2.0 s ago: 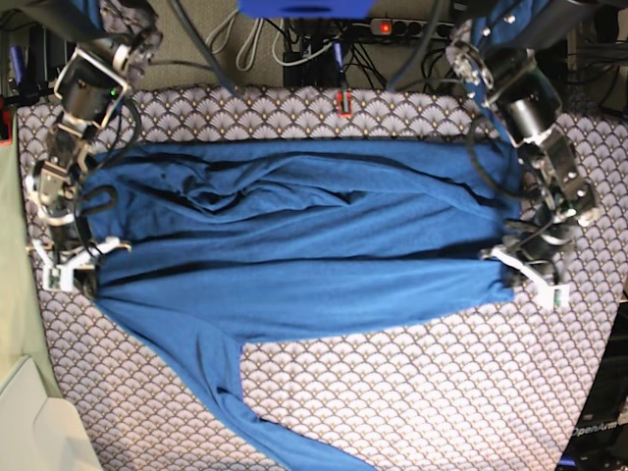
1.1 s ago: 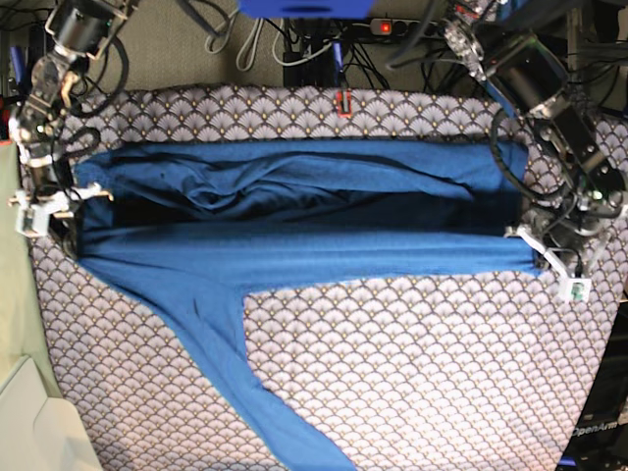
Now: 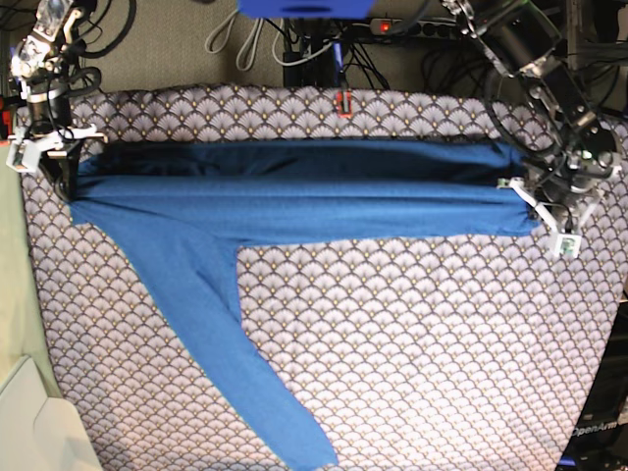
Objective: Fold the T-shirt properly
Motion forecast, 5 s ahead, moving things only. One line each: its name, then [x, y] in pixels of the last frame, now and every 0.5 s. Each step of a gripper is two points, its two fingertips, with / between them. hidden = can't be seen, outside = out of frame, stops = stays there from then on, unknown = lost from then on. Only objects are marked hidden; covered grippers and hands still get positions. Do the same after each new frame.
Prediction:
robot's left gripper: [532, 214]/[529, 214] [528, 204]/[525, 203] [526, 193]/[519, 193] [538, 189]/[512, 187] [547, 189]/[509, 186] [549, 190]/[501, 186] stops
robot's right gripper: [70, 198]/[68, 197] [80, 178]/[78, 177] [81, 177]/[79, 177] [89, 167]/[71, 166] [74, 178]/[51, 177] [95, 290]/[63, 294] [173, 341]/[144, 350] [179, 360]/[150, 361] [180, 334]/[151, 334] [198, 335]/[169, 335] [195, 329]/[165, 329]

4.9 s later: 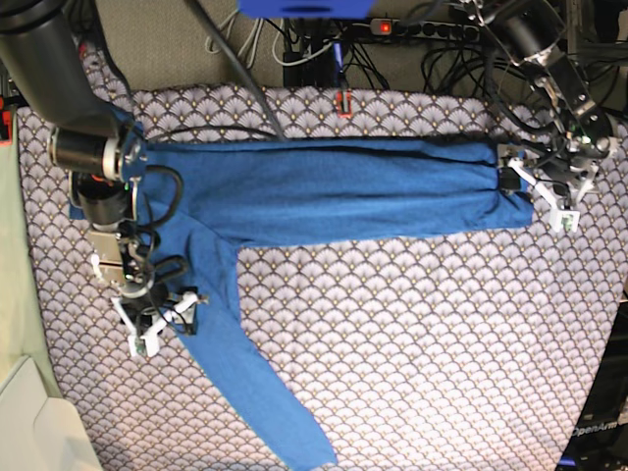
blue long-sleeved T-shirt: [276, 228] [276, 228] [276, 227] [279, 224] [287, 213] [292, 206] [292, 202] stops
robot's left gripper: [548, 188]/[500, 184] [548, 189]/[500, 185] [548, 190]/[499, 185] [547, 190]/[499, 185] [547, 190]/[499, 185] [547, 190]/[498, 186] [548, 190]/[499, 186] [548, 190]/[499, 185] [556, 188]/[507, 183] [604, 244]/[552, 240] [387, 411]/[331, 383]
robot's right gripper: [195, 329]/[165, 329] [187, 329]/[174, 329] [177, 324]/[176, 324] [193, 320]/[192, 321] [249, 269]/[248, 269] [277, 206]/[276, 207] [315, 171]/[314, 172] [314, 167]/[308, 171] [319, 159]/[297, 174] [307, 140]/[285, 155] [258, 145]/[235, 158]

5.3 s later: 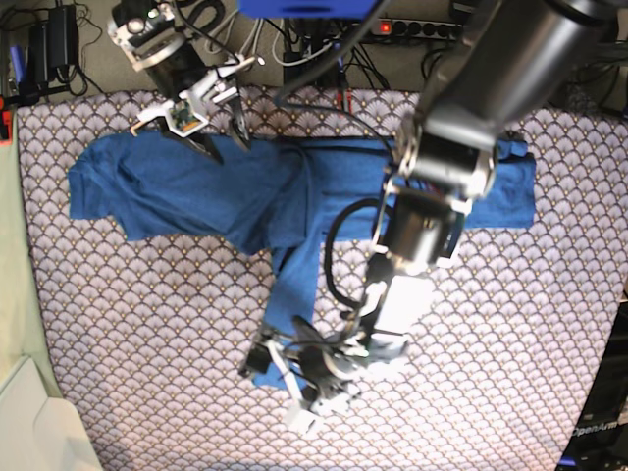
robot's left gripper: [296, 398]/[246, 372] [277, 337]/[231, 311] [273, 317]/[228, 291] [269, 308]/[232, 287] [258, 304]/[245, 298] [260, 341]/[249, 338] [277, 323]/[249, 307] [292, 314]/[263, 299] [285, 309]/[274, 304] [269, 319]/[267, 318] [303, 326]/[301, 325]
robot's right gripper: [250, 144]/[226, 157] [261, 152]/[237, 165] [261, 154]/[236, 167] [261, 154]/[236, 167] [259, 155]/[234, 167] [258, 153]/[234, 166] [259, 156]/[234, 169] [259, 157]/[234, 170] [259, 156]/[234, 169] [259, 155]/[234, 168] [259, 163]/[234, 176]

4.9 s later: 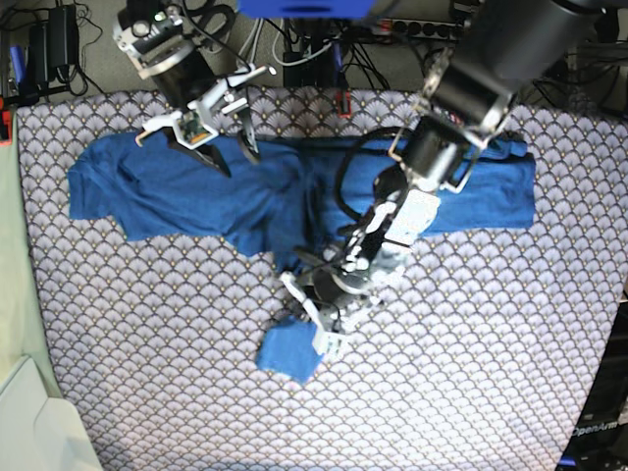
blue long-sleeved T-shirt: [294, 199] [298, 196] [300, 192] stops
robot's left gripper: [297, 320]/[295, 320] [368, 305]/[365, 304] [441, 254]/[439, 253] [488, 207]/[486, 207] [489, 187]/[487, 187] [504, 178]/[468, 179] [489, 238]/[438, 236] [434, 230]/[385, 219] [432, 222]/[385, 212] [416, 217]/[401, 214] [447, 222]/[431, 221]
robot's right gripper: [259, 159]/[234, 172] [263, 161]/[238, 174] [263, 167]/[238, 180] [263, 166]/[239, 179] [263, 166]/[238, 179] [263, 166]/[238, 179] [261, 167]/[236, 181] [257, 166]/[233, 179] [253, 173]/[228, 186] stops

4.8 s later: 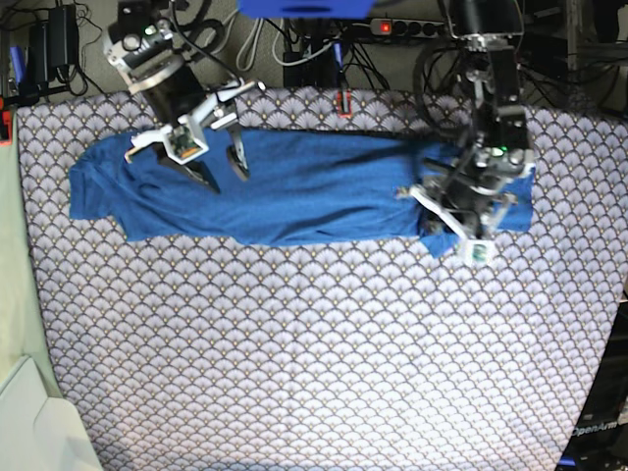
robot's left gripper: [444, 233]/[429, 232] [459, 211]/[446, 211] [424, 225]/[384, 222] [414, 225]/[385, 223] [407, 223]/[405, 223] [431, 232]/[429, 232] [435, 226]/[433, 226] [435, 229]/[433, 228] [436, 228]/[434, 228] [436, 229]/[434, 229] [443, 231]/[427, 230]
robot's right gripper: [248, 174]/[224, 187] [249, 174]/[224, 187] [250, 172]/[225, 185] [248, 171]/[224, 185] [248, 172]/[224, 185] [248, 172]/[224, 185] [252, 164]/[228, 176] [285, 171]/[277, 176] [294, 189]/[292, 190] [294, 193]/[293, 194] [292, 193]/[291, 194]

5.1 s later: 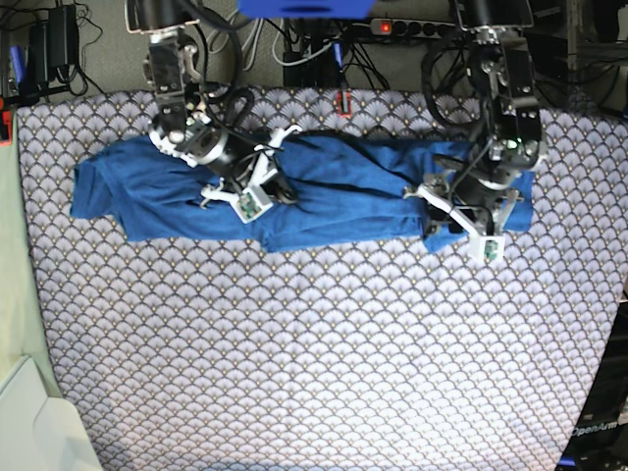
robot's left gripper: [447, 232]/[423, 231] [424, 233]/[402, 234] [431, 239]/[409, 242] [421, 241]/[420, 241] [467, 246]/[466, 246] [532, 205]/[531, 205] [529, 194]/[528, 195] [536, 201]/[521, 211] [556, 197]/[536, 216] [546, 183]/[522, 199] [527, 191]/[498, 203]

